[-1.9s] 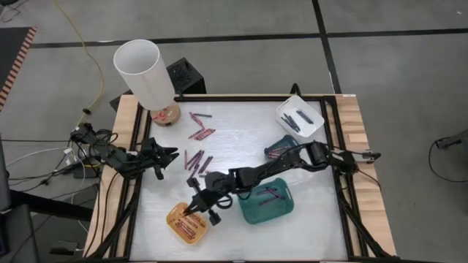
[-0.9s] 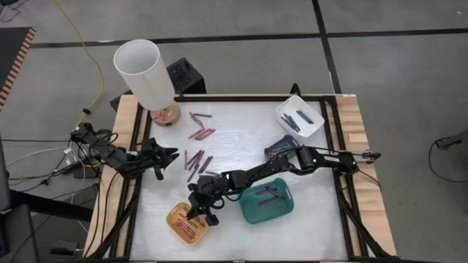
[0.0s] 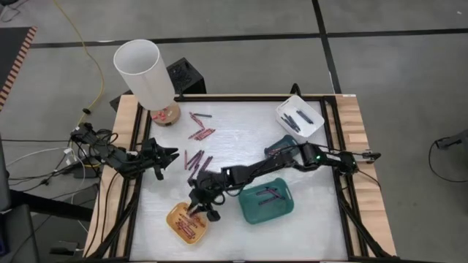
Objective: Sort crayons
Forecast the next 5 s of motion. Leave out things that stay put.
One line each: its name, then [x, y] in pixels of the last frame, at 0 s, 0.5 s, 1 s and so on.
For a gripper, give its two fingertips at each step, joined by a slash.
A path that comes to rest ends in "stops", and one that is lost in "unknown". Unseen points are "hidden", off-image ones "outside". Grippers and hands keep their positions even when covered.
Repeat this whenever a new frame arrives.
robot's left gripper: [178, 149]/[179, 153] [178, 149]/[179, 153] [177, 147]/[178, 151] [176, 145]/[178, 149] [176, 146]/[178, 150] [176, 146]/[178, 150] [171, 135]/[171, 136] [190, 127]/[190, 127] [198, 109]/[200, 112] [199, 109]/[201, 114] [205, 123]/[206, 126]
robot's right gripper: [189, 214]/[187, 210] [193, 134]/[193, 129] [206, 108]/[209, 102] [206, 111]/[208, 104] [208, 111]/[211, 105] [211, 115]/[212, 108] [228, 96]/[230, 87] [251, 79]/[254, 69] [263, 94]/[265, 84] [266, 95]/[267, 86] [269, 96]/[270, 87]

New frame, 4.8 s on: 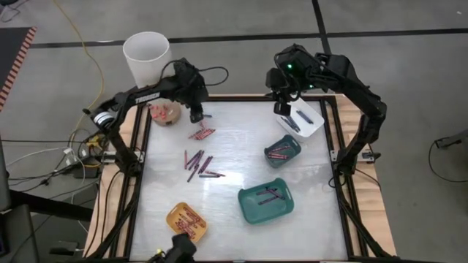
robot's left gripper: [201, 107]/[203, 113] [207, 129]/[208, 132] [215, 98]/[218, 100] [212, 107]/[214, 109] [206, 111]/[209, 112] [206, 113]/[209, 115] [210, 123]/[213, 124] [207, 116]/[210, 116] [198, 117]/[201, 117] stops
robot's right gripper: [267, 94]/[269, 85] [269, 98]/[270, 89] [269, 99]/[270, 90] [270, 102]/[271, 92] [270, 103]/[271, 93] [270, 104]/[270, 95] [270, 104]/[270, 95] [270, 104]/[270, 95] [269, 106]/[269, 97] stops

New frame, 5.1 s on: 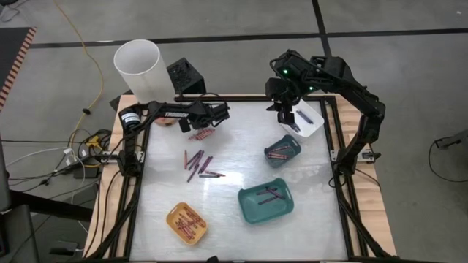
blue crayon: hidden hidden hidden hidden hidden [226, 106] [231, 101] [238, 118] [240, 128] [240, 132] [240, 134]
red crayon: [196, 134] [196, 134] [196, 134] [196, 134] [199, 135] [205, 136] [207, 137] hidden hidden hidden hidden
red crayon: [203, 134] [203, 134] [203, 134] [203, 134] [204, 135] [208, 141] [207, 149] [207, 149] hidden hidden hidden
red crayon: [207, 134] [207, 134] [207, 134] [207, 134] [208, 136] [211, 143] [209, 151] [209, 151] hidden hidden hidden
robot's left gripper: [197, 119]/[200, 118] [196, 121]/[199, 119] [199, 121]/[201, 120] [197, 125]/[200, 123] [200, 126]/[200, 126] [213, 118]/[213, 118] [229, 105]/[229, 105] [234, 121]/[234, 121] [237, 132]/[237, 132] [237, 135]/[237, 136] [238, 136]/[238, 136]
robot's right gripper: [268, 109]/[268, 100] [268, 109]/[268, 100] [268, 110]/[268, 101] [268, 112]/[267, 103] [268, 112]/[267, 103] [269, 101]/[269, 91] [289, 96]/[286, 87] [272, 117]/[270, 111] [252, 142]/[249, 136] [243, 142]/[240, 130] [243, 138]/[241, 124]

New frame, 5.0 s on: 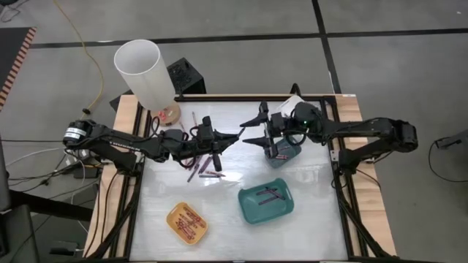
blue crayon: [240, 134] [239, 133] [239, 133] [238, 133] [237, 133] [248, 115] [278, 108] [287, 111] stops
robot's left gripper: [238, 136]/[238, 136] [238, 136]/[238, 136] [237, 135]/[237, 136] [237, 134]/[237, 134] [236, 134]/[238, 138] [225, 131]/[231, 144] [215, 131]/[222, 141] [200, 132]/[209, 141] [202, 139]/[210, 149] [191, 141]/[198, 152] [183, 142]/[189, 153]
robot's right gripper: [243, 138]/[241, 124] [236, 136]/[234, 125] [235, 133]/[234, 131] [234, 134]/[234, 130] [234, 132]/[234, 132] [246, 113]/[246, 113] [288, 104]/[288, 104] [288, 112]/[289, 111] [284, 108]/[288, 105] [241, 110]/[243, 105] [213, 121]/[216, 113]

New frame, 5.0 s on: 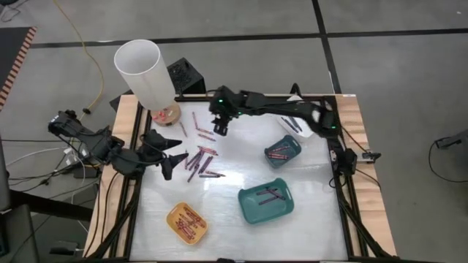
red crayon: [204, 131] [204, 131] [204, 131] [204, 129] [204, 129] [206, 128] [214, 128] [230, 121] hidden hidden hidden
red crayon: [195, 120] [195, 120] [195, 120] [195, 120] [196, 119] [200, 116] [203, 111] stops
robot's right gripper: [213, 121]/[216, 113] [207, 130]/[210, 123] [204, 131]/[207, 124] [207, 130]/[210, 124] [214, 132]/[215, 129] [215, 133]/[216, 133] [220, 130]/[220, 130] [260, 116]/[260, 116] [289, 131]/[289, 131] [292, 145]/[292, 145] [292, 151]/[292, 151]

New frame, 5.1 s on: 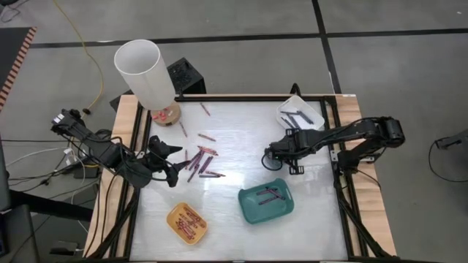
robot's left gripper: [184, 148]/[190, 161] [184, 148]/[190, 161] [184, 148]/[191, 160] [181, 148]/[186, 160] [177, 148]/[181, 161] [175, 145]/[180, 158] stops
robot's right gripper: [292, 151]/[291, 151] [290, 154]/[289, 151] [263, 138]/[264, 135] [221, 93]/[222, 91] [208, 96]/[211, 91] [207, 105]/[211, 100] [204, 109]/[209, 105] [206, 115]/[211, 111] [210, 113]/[211, 113] [211, 112]/[211, 112] [212, 109]/[212, 109]

